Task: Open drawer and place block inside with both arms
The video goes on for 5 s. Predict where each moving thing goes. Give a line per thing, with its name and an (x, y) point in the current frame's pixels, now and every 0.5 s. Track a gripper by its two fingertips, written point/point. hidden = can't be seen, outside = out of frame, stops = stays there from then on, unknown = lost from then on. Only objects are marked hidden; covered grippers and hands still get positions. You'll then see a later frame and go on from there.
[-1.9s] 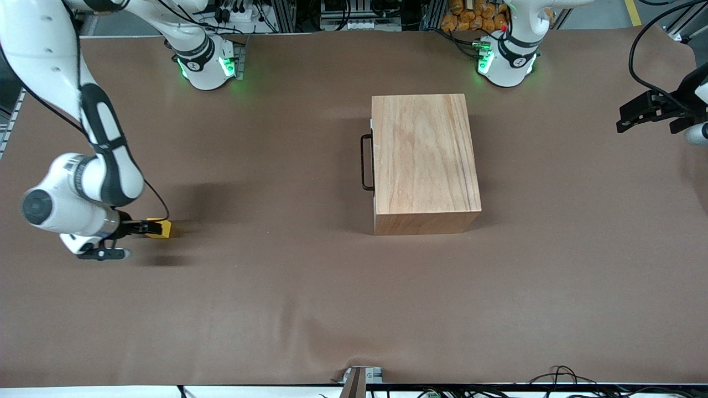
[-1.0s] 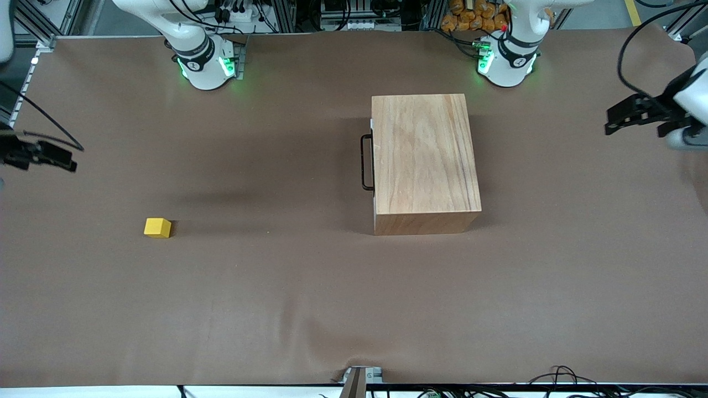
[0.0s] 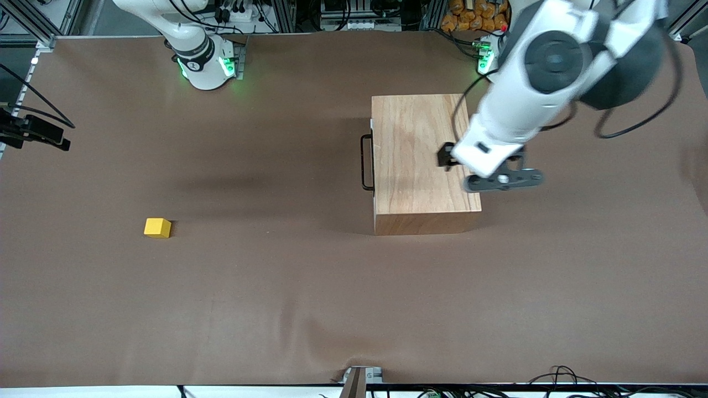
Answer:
wooden drawer with black handle: (418, 163) (418, 163) (418, 163) (418, 163) (418, 163) (418, 163) (415, 163) (402, 163) (394, 163) (388, 163) (380, 163)
robot's left gripper: (447, 167)/(489, 163) (373, 156)/(411, 150) (336, 160)/(371, 153) (328, 162)/(360, 155) (332, 167)/(362, 160) (334, 169)/(364, 162) (329, 169)/(359, 163) (314, 165)/(345, 161) (307, 162)/(337, 159) (303, 161)/(333, 159) (293, 158)/(324, 158)
robot's right gripper: (24, 145)/(67, 146) (38, 134)/(81, 134) (21, 122)/(62, 126) outside/(29, 125) outside/(5, 125) outside/(0, 128) outside/(6, 142) (19, 171)/(54, 176) (79, 210)/(111, 211) (104, 218)/(136, 217) (121, 226)/(151, 224)

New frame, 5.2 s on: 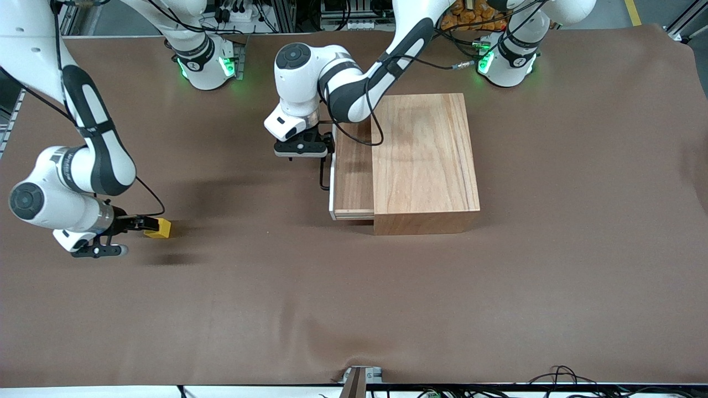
yellow block: (158, 228) (158, 228) (150, 230) (131, 226) (146, 211) (210, 189) (280, 171) (319, 168) (339, 167) (349, 168) (350, 168)
robot's left gripper: (291, 157)/(321, 158) (275, 146)/(306, 149) (270, 149)/(302, 152) (298, 169)/(335, 168) (361, 186)/(401, 185) (453, 195)/(496, 193) (543, 176)/(589, 174) (592, 126)/(640, 123) (608, 122)/(656, 118) (615, 133)/(663, 129) (626, 135)/(673, 132)
robot's right gripper: (126, 229)/(155, 228) (143, 230)/(170, 228) (145, 234)/(161, 232) (126, 232)/(144, 228) (138, 217)/(157, 210) (207, 194)/(226, 187) (276, 176)/(296, 171) (315, 174)/(334, 170) (333, 172)/(351, 169) (338, 171)/(359, 169) (320, 177)/(352, 176)

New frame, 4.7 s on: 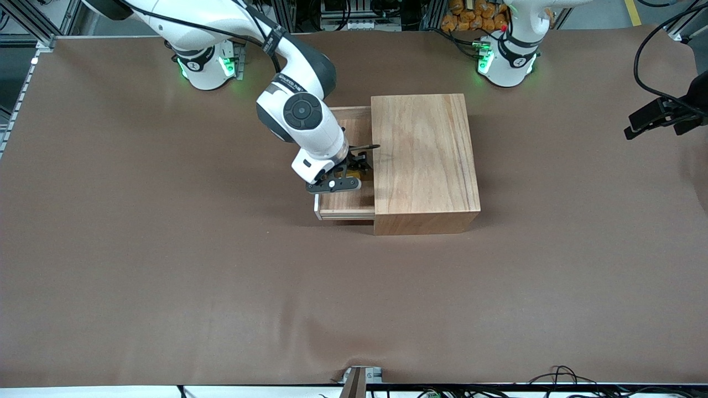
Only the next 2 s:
robot's right gripper: (332, 175)/(362, 172) (299, 179)/(334, 179) (208, 183)/(248, 183) (102, 162)/(145, 159) (45, 120)/(90, 118)

